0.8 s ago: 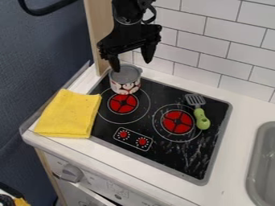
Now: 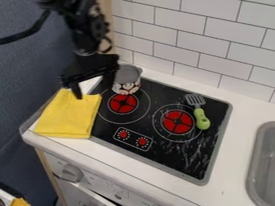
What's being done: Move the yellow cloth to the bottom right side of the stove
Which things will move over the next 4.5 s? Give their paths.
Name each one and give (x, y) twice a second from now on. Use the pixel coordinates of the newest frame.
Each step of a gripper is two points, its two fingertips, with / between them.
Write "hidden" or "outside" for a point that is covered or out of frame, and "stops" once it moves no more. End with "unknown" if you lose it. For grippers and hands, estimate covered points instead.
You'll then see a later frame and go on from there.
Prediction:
yellow cloth: (69, 115) (69, 115) (76, 116) (94, 118) (112, 120) (132, 115) (155, 126) (161, 139) (167, 151) (173, 163)
small patterned pot: (125, 79) (125, 79) (125, 79) (125, 79) (125, 79) (130, 77) (132, 77) stops
black robot gripper: (80, 98)/(109, 89) (66, 113)/(95, 105) (66, 122)/(94, 116) (84, 124)/(112, 119) (103, 126)/(131, 122) (123, 122)/(151, 117) (145, 133)/(174, 132) (152, 140)/(185, 138) (158, 147)/(195, 145) (165, 154)/(205, 151)

